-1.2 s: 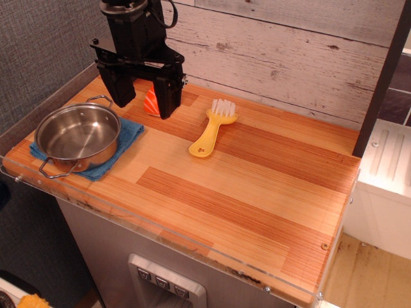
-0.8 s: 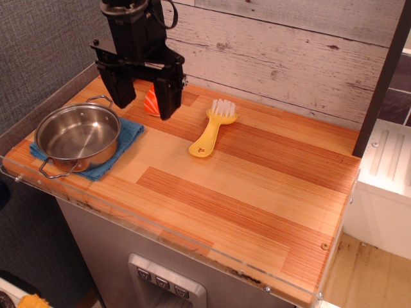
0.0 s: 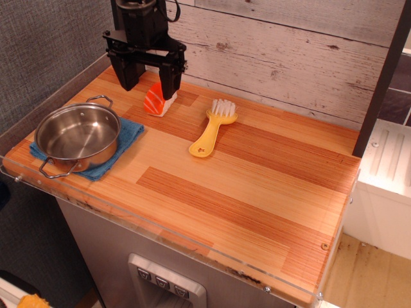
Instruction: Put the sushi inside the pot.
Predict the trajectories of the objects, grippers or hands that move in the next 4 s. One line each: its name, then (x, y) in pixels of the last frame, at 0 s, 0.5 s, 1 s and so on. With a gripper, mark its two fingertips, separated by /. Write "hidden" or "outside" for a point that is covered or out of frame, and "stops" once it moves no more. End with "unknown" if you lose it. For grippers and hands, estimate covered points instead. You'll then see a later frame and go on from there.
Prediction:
salmon sushi toy: (160, 99) (160, 99) (160, 99) (149, 90) (113, 98) (76, 107) (54, 120) (67, 135) (81, 143)
black robot gripper: (131, 88)/(169, 98) (133, 86)/(170, 95) (139, 99)/(173, 107) (137, 96)/(164, 101) (100, 106)/(129, 110) (63, 115)/(95, 119) (40, 129)/(72, 133) (48, 135)/(85, 142) (71, 127)/(114, 138)

